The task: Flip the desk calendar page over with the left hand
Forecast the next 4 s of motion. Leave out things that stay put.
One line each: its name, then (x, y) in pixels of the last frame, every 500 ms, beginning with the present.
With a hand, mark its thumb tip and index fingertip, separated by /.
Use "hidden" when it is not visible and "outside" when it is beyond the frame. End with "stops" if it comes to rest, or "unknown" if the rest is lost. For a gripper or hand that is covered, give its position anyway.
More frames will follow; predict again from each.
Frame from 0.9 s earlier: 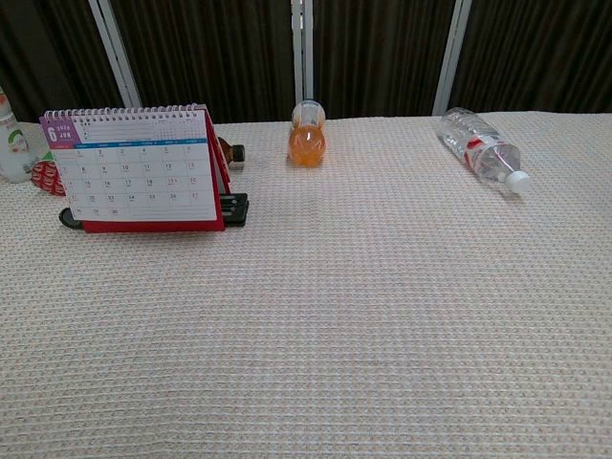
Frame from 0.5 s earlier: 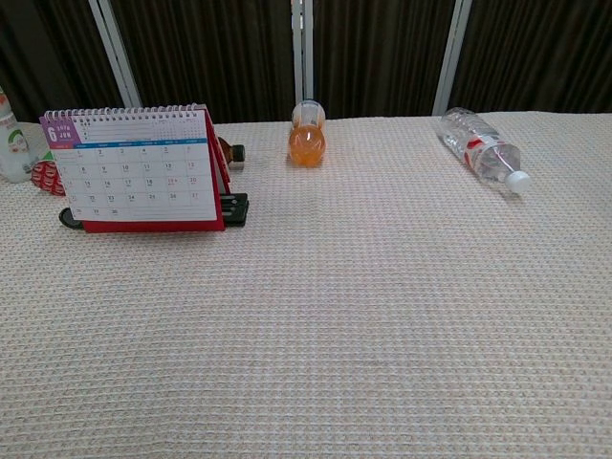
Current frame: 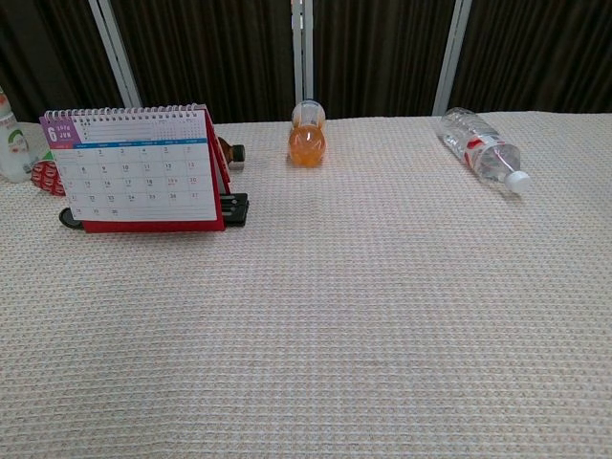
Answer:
white June calendar page: (133, 165) (133, 165) (133, 165) (134, 165) (137, 162) (135, 132) (138, 72) (141, 87) (141, 85)
left robot hand: outside (8, 243)/(31, 203) (43, 248)/(66, 211) (65, 248)/(86, 212) (73, 219)/(100, 205) (105, 201)/(134, 179) (88, 118)/(113, 68) (81, 132)/(97, 55) (82, 180)/(99, 93)

